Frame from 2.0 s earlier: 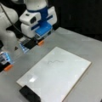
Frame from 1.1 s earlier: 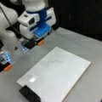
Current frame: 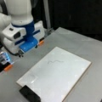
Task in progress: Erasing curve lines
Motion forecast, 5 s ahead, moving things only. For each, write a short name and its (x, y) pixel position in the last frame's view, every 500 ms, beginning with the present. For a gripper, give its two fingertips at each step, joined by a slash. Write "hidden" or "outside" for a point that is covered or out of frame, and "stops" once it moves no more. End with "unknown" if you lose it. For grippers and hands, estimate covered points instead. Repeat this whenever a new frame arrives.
gripper: (23, 56)/(35, 48) (14, 71)/(27, 61) (11, 82)/(25, 72) (12, 86)/(26, 75) (13, 88)/(27, 77) (15, 91)/(29, 80) (18, 93)/(31, 82) (21, 95)/(33, 84) (22, 97)/(34, 85) (22, 97)/(34, 86) (22, 100)/(34, 89)

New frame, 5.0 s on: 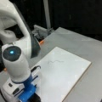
black whiteboard eraser: (30, 95) (30, 95) (30, 95) (31, 95) (31, 95) (31, 92) (30, 87) (30, 82) (34, 72) (39, 58) (39, 55)
gripper: (22, 100)/(34, 89) (23, 100)/(35, 90) (23, 100)/(35, 90) (24, 100)/(35, 90) (26, 99)/(33, 93) (26, 97)/(33, 90) (23, 89)/(31, 83) (23, 83)/(32, 78) (29, 71)/(37, 67) (34, 57)/(41, 54) (34, 53)/(42, 50)

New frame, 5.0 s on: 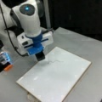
black whiteboard eraser: (39, 55) (41, 55) (43, 58) (45, 61) (45, 62) (46, 64) (46, 64) (46, 64) (47, 64) (49, 63) (52, 63)
gripper: (34, 53)/(42, 50) (36, 54)/(44, 51) (39, 57)/(47, 55) (41, 59)/(48, 57) (41, 61)/(49, 59) (42, 62)/(49, 60) (42, 62)/(49, 60) (42, 62)/(49, 60) (43, 62)/(50, 60) (45, 62)/(52, 59) (49, 62)/(55, 59)

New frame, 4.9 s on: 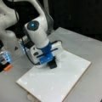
black whiteboard eraser: (51, 63) (56, 62) (60, 62) (64, 62) (64, 60) (65, 59) (66, 57) (57, 51) (51, 55) (45, 61) (41, 68)
gripper: (48, 62)/(55, 59) (51, 61)/(58, 58) (55, 61)/(61, 58) (59, 61)/(66, 58) (62, 61)/(68, 57) (64, 60)/(70, 56) (62, 56)/(68, 53) (54, 50)/(60, 47) (47, 54)/(54, 51) (41, 61)/(48, 57) (36, 69)/(43, 64)

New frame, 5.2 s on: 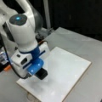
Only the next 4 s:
black whiteboard eraser: (39, 72) (36, 82) (37, 89) (37, 93) (34, 96) stops
gripper: (34, 74)/(40, 68) (31, 84)/(37, 77) (32, 91)/(38, 84) (32, 95)/(38, 87) (30, 99)/(36, 92) (30, 100)/(36, 92) (29, 100)/(38, 90) (27, 96)/(38, 84) (26, 81)/(38, 69)

